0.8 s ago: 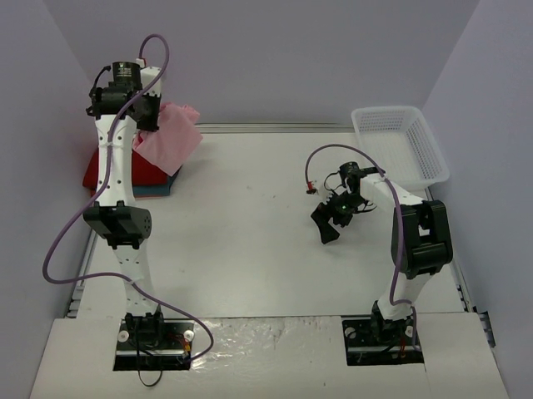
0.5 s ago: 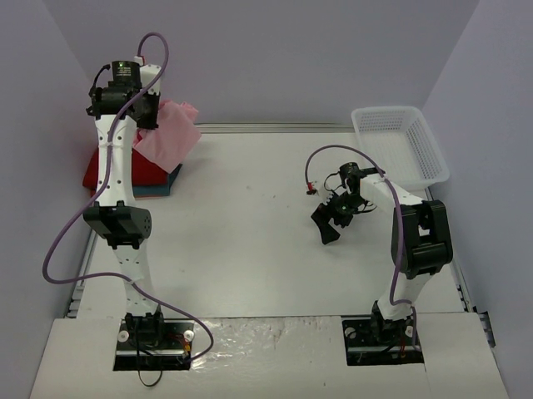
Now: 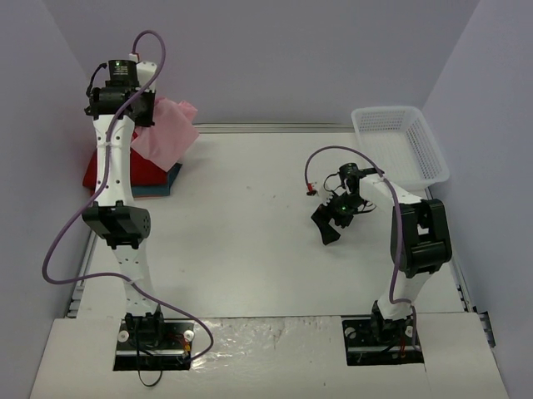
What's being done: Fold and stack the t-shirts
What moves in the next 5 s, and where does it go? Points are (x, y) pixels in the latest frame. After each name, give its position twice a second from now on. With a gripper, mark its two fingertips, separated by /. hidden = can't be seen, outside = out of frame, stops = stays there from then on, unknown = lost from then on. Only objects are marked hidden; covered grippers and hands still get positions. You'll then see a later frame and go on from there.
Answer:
pink t-shirt: (163, 134) (155, 138) (153, 141) (148, 145) (143, 149) (132, 153) stops
robot's left gripper: (146, 123)/(149, 123) (136, 129)/(139, 129) (135, 132)/(138, 133) (129, 133)/(132, 133) (123, 140)/(126, 140) (93, 136)/(123, 140) (80, 127)/(115, 130) (120, 173)/(155, 173) (114, 178)/(149, 177) (97, 185)/(133, 180) (84, 191)/(120, 182)
robot's right gripper: (324, 243)/(336, 225) (325, 245)/(336, 226) (325, 245)/(337, 227) (326, 246)/(337, 228) (326, 245)/(338, 227) (326, 245)/(338, 227) (326, 245)/(339, 227) (326, 207)/(345, 187) (344, 196)/(371, 183) (344, 191)/(372, 177) (343, 192)/(370, 178)

